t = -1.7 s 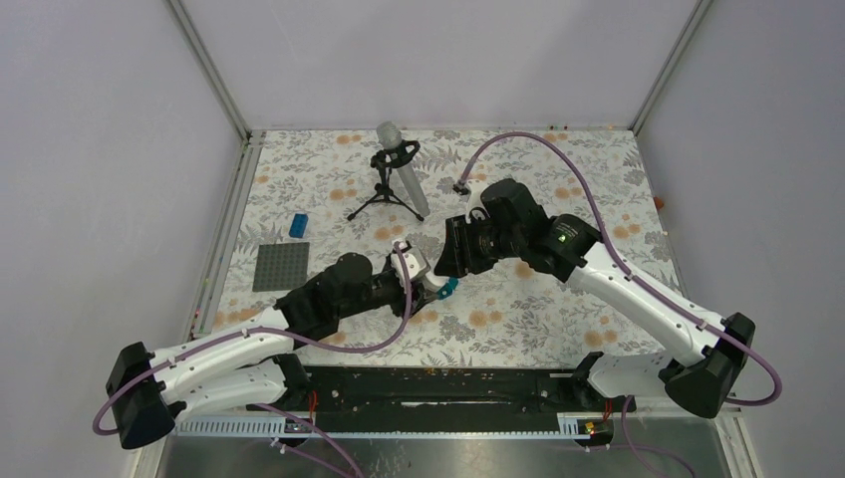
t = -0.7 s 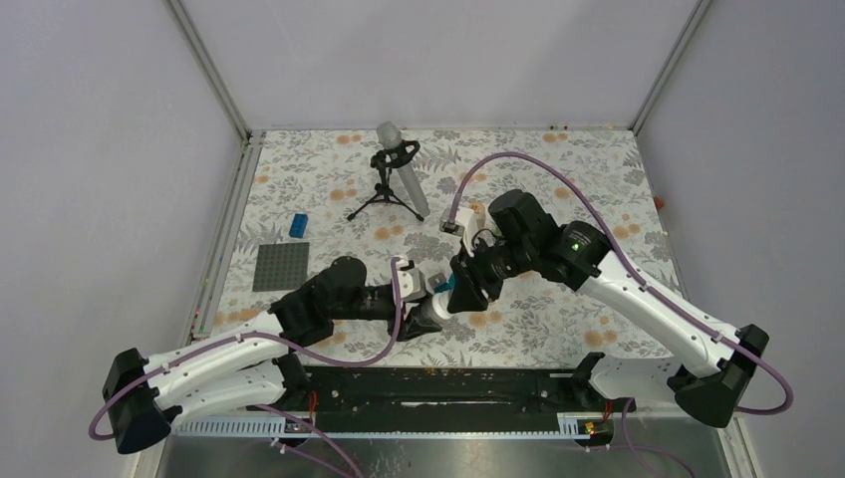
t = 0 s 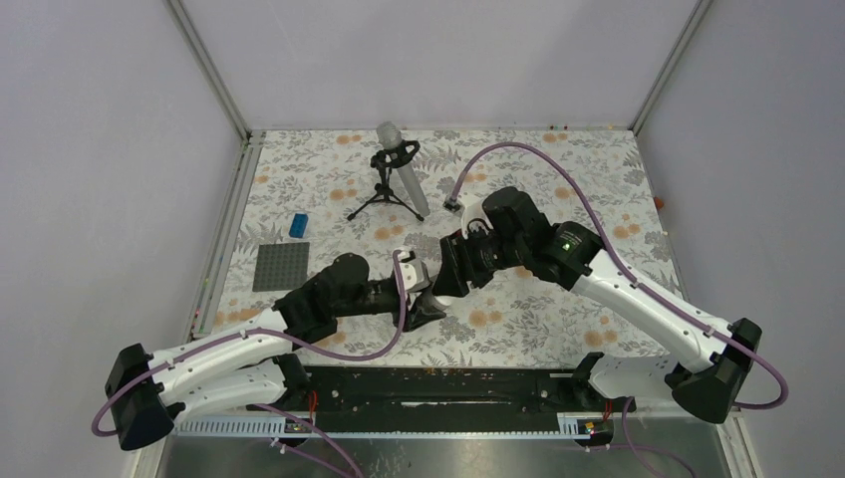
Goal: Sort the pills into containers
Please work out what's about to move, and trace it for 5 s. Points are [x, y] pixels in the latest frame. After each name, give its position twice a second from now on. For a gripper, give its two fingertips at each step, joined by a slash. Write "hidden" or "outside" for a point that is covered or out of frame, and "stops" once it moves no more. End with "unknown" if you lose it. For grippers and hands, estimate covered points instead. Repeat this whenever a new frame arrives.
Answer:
white pill bottle: [437, 300] [438, 293] [438, 290] [441, 289] [442, 287] [441, 289] [441, 291] [442, 289] [438, 287] [434, 282] [432, 282]
robot's left gripper: [441, 291]/[447, 312] [445, 277]/[451, 300] [445, 279]/[451, 302] [445, 283]/[450, 305] [444, 281]/[450, 303] [446, 283]/[451, 305] [446, 285]/[451, 308] [446, 284]/[451, 306] [446, 282]/[451, 304] [436, 270]/[445, 291] [435, 275]/[443, 296]
robot's right gripper: [433, 291]/[448, 280] [424, 270]/[454, 260] [435, 268]/[459, 252] [434, 269]/[457, 256] [447, 246]/[476, 241] [445, 283]/[462, 261] [442, 259]/[468, 245] [451, 282]/[465, 255] [448, 284]/[455, 269] [436, 263]/[449, 258] [437, 274]/[459, 247]

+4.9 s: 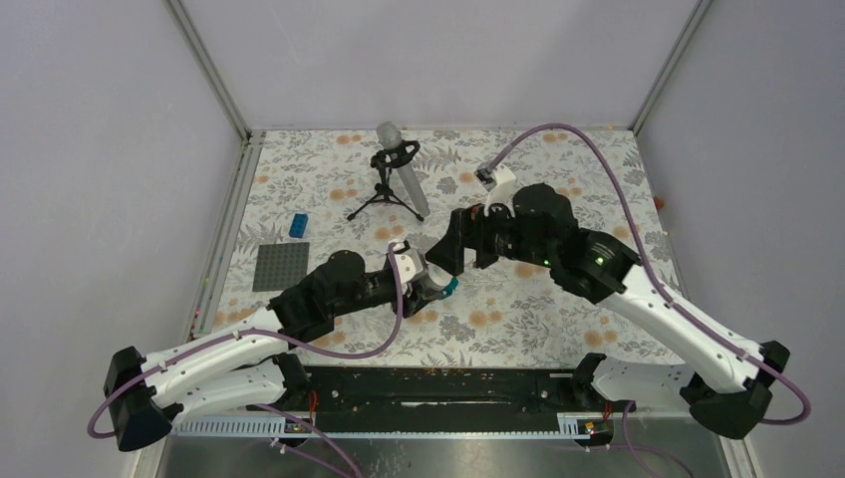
white pill bottle: [432, 280] [434, 288] [435, 296] [437, 300] [436, 287] [433, 279] [435, 278] [439, 279] [441, 284] [444, 290] [446, 291]
robot's left gripper: [434, 271]/[443, 292] [443, 290]/[446, 314] [442, 298]/[444, 321] [442, 292]/[445, 314] [438, 275]/[445, 297] [435, 274]/[444, 295] [440, 272]/[448, 293] [441, 270]/[449, 291] [446, 275]/[452, 297] [455, 281]/[459, 304] [458, 286]/[460, 309]
robot's right gripper: [426, 254]/[455, 240] [447, 305]/[458, 268] [442, 296]/[451, 276] [440, 292]/[448, 280] [419, 256]/[442, 259] [437, 275]/[458, 251] [448, 278]/[455, 266] [442, 267]/[458, 256] [438, 254]/[468, 236] [460, 287]/[473, 261] [462, 296]/[472, 272]

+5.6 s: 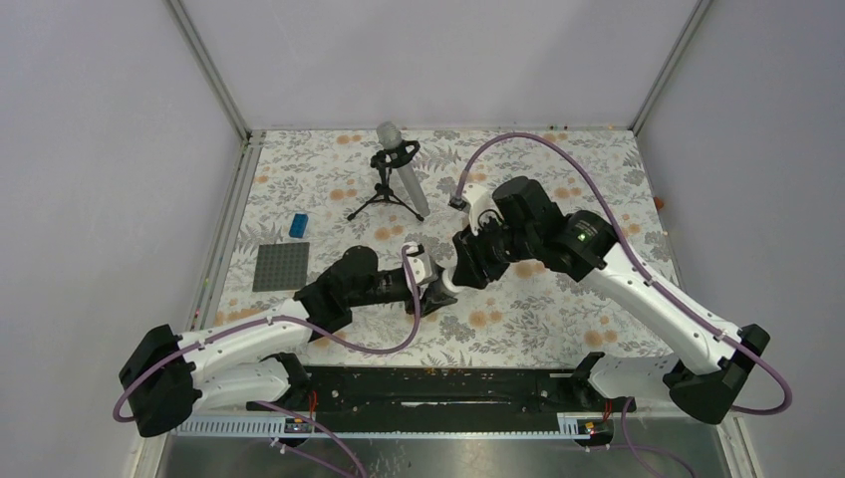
white pill bottle: [444, 284] [444, 263] [464, 255] [484, 247] [546, 264] [564, 273] stops
robot's left gripper: [453, 276]/[458, 298] [443, 252]/[453, 272] [449, 250]/[459, 270] [437, 225]/[465, 256] [401, 224]/[438, 238] [401, 254]/[434, 256] [415, 277]/[428, 272] [426, 283]/[436, 277] stops
robot's right gripper: [454, 279]/[464, 267] [441, 239]/[467, 238] [441, 249]/[459, 246] [482, 232]/[502, 234] [558, 254]/[578, 262] [555, 251]/[586, 264] [534, 243]/[552, 248] [490, 275]/[502, 276] [476, 281]/[488, 282] [457, 281]/[472, 283] [446, 286]/[461, 287]

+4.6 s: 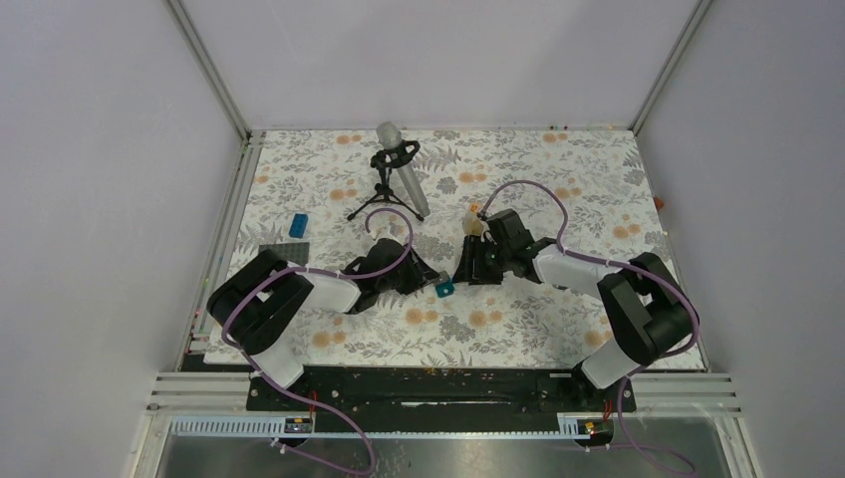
robot's left gripper: [431, 279]/[437, 275] [432, 279]/[437, 275] [433, 279]/[437, 276] [433, 277]/[436, 275] [420, 275]/[430, 268] [387, 272]/[403, 262] [371, 282]/[392, 267] [370, 282]/[391, 267] [372, 283]/[392, 269] [372, 285]/[393, 270] [382, 287]/[402, 274]
robot's right gripper: [453, 280]/[469, 281] [445, 286]/[459, 287] [443, 288]/[458, 287] [441, 288]/[455, 287] [447, 278]/[464, 277] [441, 276]/[465, 263] [429, 282]/[449, 263] [433, 280]/[444, 267] stops

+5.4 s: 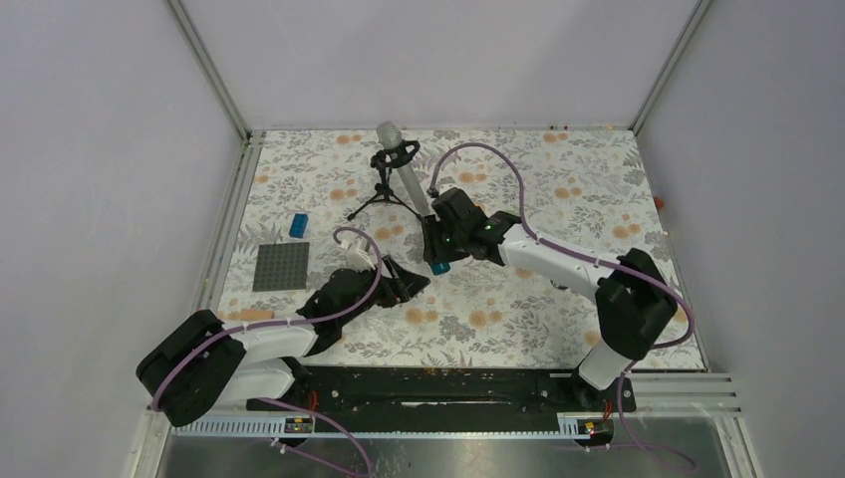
teal pill box with clear lid: [438, 263] [436, 267] [434, 272] [432, 272] [428, 273] [420, 268] [420, 267] [420, 266] [424, 269] [441, 294] [450, 305]
robot's left gripper: [410, 283]/[428, 278] [421, 277]/[436, 275] [426, 275]/[434, 272] [429, 275]/[433, 274] [424, 276]/[428, 274] [417, 275]/[420, 273] [416, 272]/[420, 270] [417, 271]/[421, 269] [412, 273]/[426, 267] [391, 271]/[414, 263] [379, 272]/[406, 265]
robot's right gripper: [426, 258]/[442, 254] [425, 261]/[441, 263] [422, 263]/[438, 265] [421, 263]/[436, 266] [415, 267]/[437, 270] [428, 261]/[447, 262] [444, 260]/[450, 261] [431, 258]/[442, 259] [436, 259]/[436, 259] [453, 289]/[454, 289] [462, 267]/[488, 264]

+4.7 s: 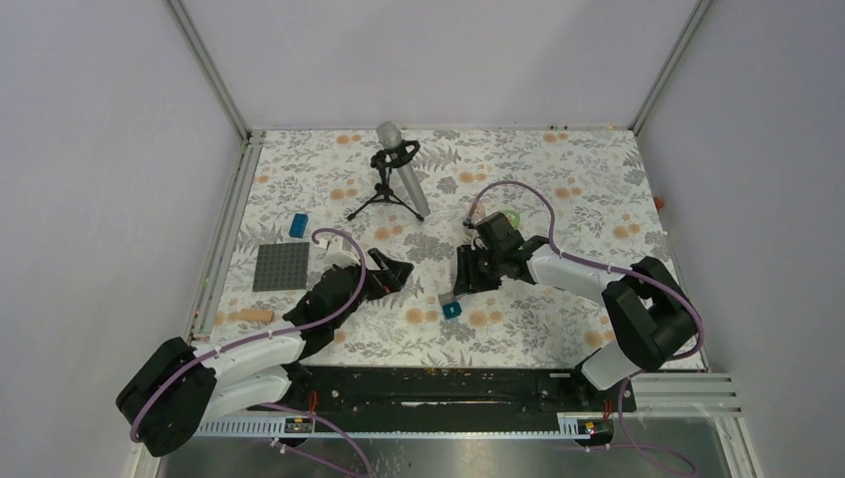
green pill bottle: [506, 230] [506, 230] [506, 230] [508, 230] [498, 231] [465, 250] [457, 250] [451, 248] [444, 246] [437, 237] [432, 230]
robot's left gripper: [385, 271]/[411, 264] [376, 268]/[404, 262] [376, 270]/[404, 264] [380, 270]/[409, 265] [406, 251]/[435, 259] [455, 245]/[466, 264] [464, 264]/[467, 278] [456, 251]/[464, 262] [454, 253]/[459, 265] [446, 247]/[453, 260] [439, 241]/[449, 251]
robot's right gripper: [454, 291]/[468, 290] [490, 237]/[522, 238] [500, 222]/[529, 223] [503, 223]/[524, 224] [496, 223]/[515, 225] [466, 252]/[479, 250] [459, 255]/[473, 251] [445, 228]/[459, 230] [438, 235]/[447, 229] [433, 231]/[449, 222] [433, 224]/[443, 223]

